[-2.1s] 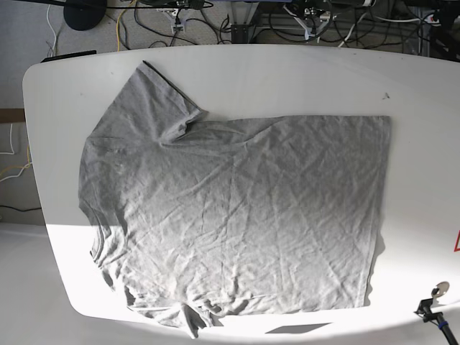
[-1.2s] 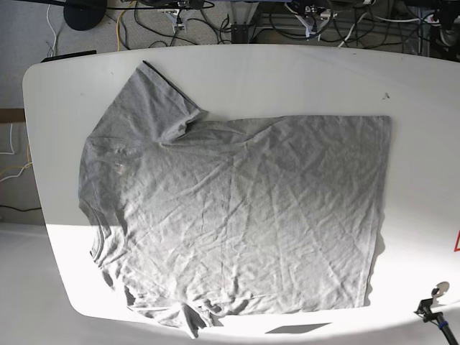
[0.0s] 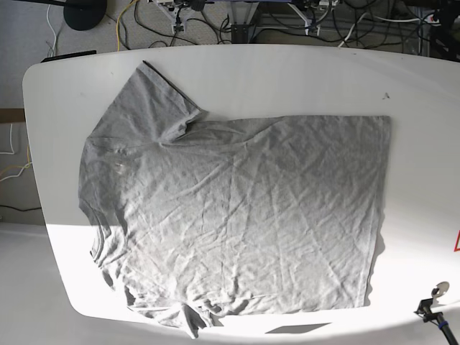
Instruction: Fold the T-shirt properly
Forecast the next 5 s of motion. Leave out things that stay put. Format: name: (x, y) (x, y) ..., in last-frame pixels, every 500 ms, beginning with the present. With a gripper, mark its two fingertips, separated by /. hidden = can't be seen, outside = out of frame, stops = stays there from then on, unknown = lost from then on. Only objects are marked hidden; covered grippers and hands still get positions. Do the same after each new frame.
robot's left gripper: (307, 11)/(306, 11) (317, 15)/(316, 15) outside (320, 1)/(320, 1) (329, 1)/(329, 1) (333, 10)/(332, 10) (347, 51)/(345, 51) (367, 95)/(344, 93) (375, 120)/(353, 118) (414, 127)/(395, 127) (417, 121)/(399, 124)
robot's right gripper: (185, 8)/(185, 8) (183, 6)/(183, 6) (181, 6)/(181, 6) (176, 6)/(176, 6) outside (170, 3)/(170, 3) (165, 34)/(165, 34) (169, 79)/(157, 79) (143, 102)/(126, 92) (130, 92)/(121, 78) (135, 78)/(128, 63)

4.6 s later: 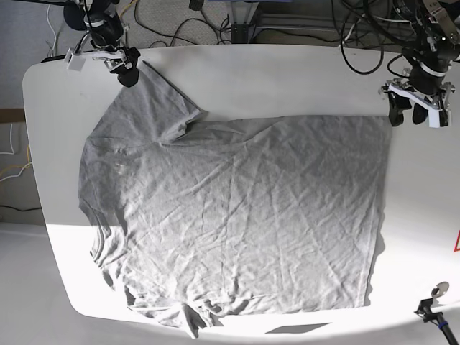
robot's left gripper: (417, 125)/(398, 127) (417, 121)/(399, 124) (417, 121)/(399, 123) (418, 121)/(399, 123) (417, 121)/(399, 123) (408, 123)/(392, 127) (397, 130)/(381, 133) (393, 128)/(377, 132) (383, 130)/(374, 131) (378, 133)/(378, 133) (379, 128)/(378, 128)
robot's right gripper: (130, 87)/(122, 73) (135, 77)/(128, 63) (150, 81)/(143, 67) (150, 87)/(144, 73) (148, 75)/(148, 74) stops

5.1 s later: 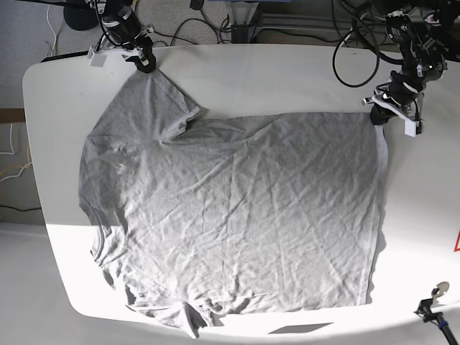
grey T-shirt: (227, 204) (229, 188) (228, 168) (227, 172) (225, 176) (226, 183) (227, 191) (229, 195) (229, 196) (234, 198) (238, 200)
robot's left gripper: (379, 125)/(378, 125) (384, 105)/(383, 105) (385, 81)/(385, 81) (378, 99)/(378, 99) (383, 139)/(382, 139) (381, 160)/(381, 160) (382, 174)/(381, 175) (383, 164)/(383, 164) (387, 166)/(387, 166) (415, 177)/(403, 183) (437, 193)/(416, 197)
robot's right gripper: (148, 71)/(148, 71) (150, 45)/(150, 44) (149, 34)/(149, 33) (149, 46)/(149, 46) (140, 96)/(139, 95) (134, 128)/(134, 127) (120, 162)/(120, 161) (118, 181)/(118, 181) (118, 184)/(118, 184) (127, 214)/(118, 194) (123, 185)/(107, 171)

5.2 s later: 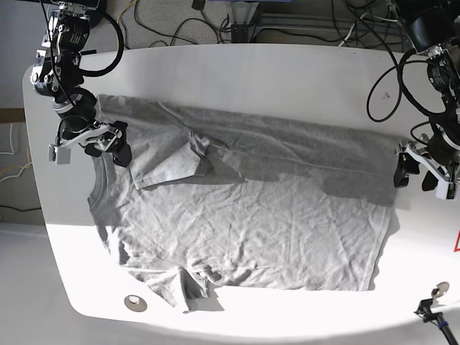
grey T-shirt: (238, 200) (238, 200) (238, 200) (237, 201) (237, 201) (238, 192) (240, 169) (241, 151) (240, 145) (236, 139) (236, 139)
robot's left gripper: (424, 192)/(399, 189) (412, 172)/(387, 160) (411, 167)/(387, 155) (411, 156)/(388, 147) (413, 159)/(391, 153) (394, 154)/(392, 154) (391, 107)/(389, 106) (392, 76)/(390, 76) (422, 77)/(402, 65) (430, 107)/(410, 95) (430, 159)/(408, 147)
robot's right gripper: (125, 167)/(102, 157) (114, 128)/(84, 123) (124, 117)/(95, 114) (108, 118)/(102, 117) (107, 120)/(105, 119) (107, 120)/(105, 119) (105, 98)/(103, 98) (109, 66)/(108, 66) (94, 65)/(85, 65) (98, 72)/(75, 72) (97, 122)/(67, 121)

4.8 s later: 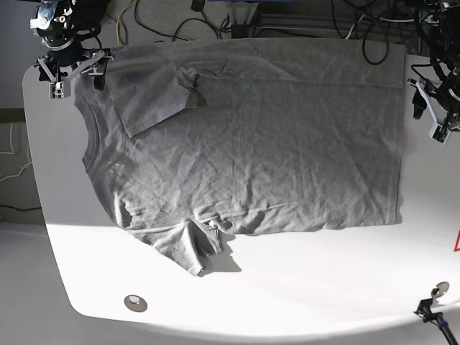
grey T-shirt: (236, 139) (236, 139) (236, 139) (236, 139) (236, 139) (236, 139) (236, 139) (236, 139) (236, 138) (236, 137) (238, 125)
robot's left gripper: (438, 132)/(416, 121) (421, 189)/(399, 180) (420, 208)/(400, 205) (420, 218)/(401, 217) (419, 214)/(401, 213) (418, 208)/(400, 208) (417, 209)/(399, 210) (407, 200)/(388, 200) (393, 200)/(392, 200) (392, 205)/(392, 205) (398, 204)/(397, 204)
robot's right gripper: (99, 92)/(70, 91) (96, 173)/(67, 171) (117, 218)/(90, 217) (123, 232)/(97, 230) (138, 224)/(113, 222) (127, 225)/(125, 224) (127, 220)/(125, 220) (125, 218)/(124, 218) (125, 218)/(124, 218) (122, 227)/(121, 227) (101, 210)/(100, 210)

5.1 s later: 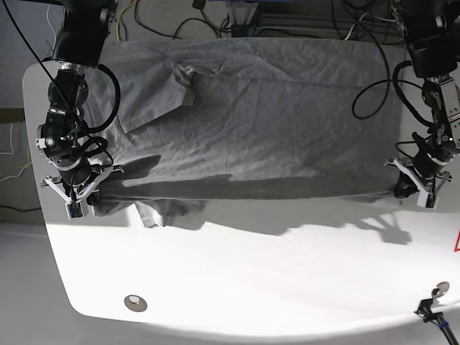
grey T-shirt: (238, 122) (242, 103) (240, 94) (240, 94) (240, 94) (240, 94) (241, 93) (243, 92) stops
robot's left gripper: (401, 201)/(400, 201) (420, 166)/(420, 166) (427, 136)/(405, 129) (439, 165)/(416, 159) (431, 156)/(408, 150) (431, 155)/(408, 149) (423, 151)/(400, 145) (423, 152)/(400, 146) (423, 149)/(400, 144) (418, 153)/(396, 147) (415, 135)/(393, 129)
robot's right gripper: (94, 206)/(93, 206) (100, 148)/(99, 148) (123, 113)/(92, 119) (124, 167)/(90, 170) (149, 178)/(119, 180) (178, 169)/(147, 174) (170, 165)/(169, 165) (171, 162)/(170, 163) (193, 102)/(192, 104) (206, 47)/(194, 64) (177, 77)/(162, 93)

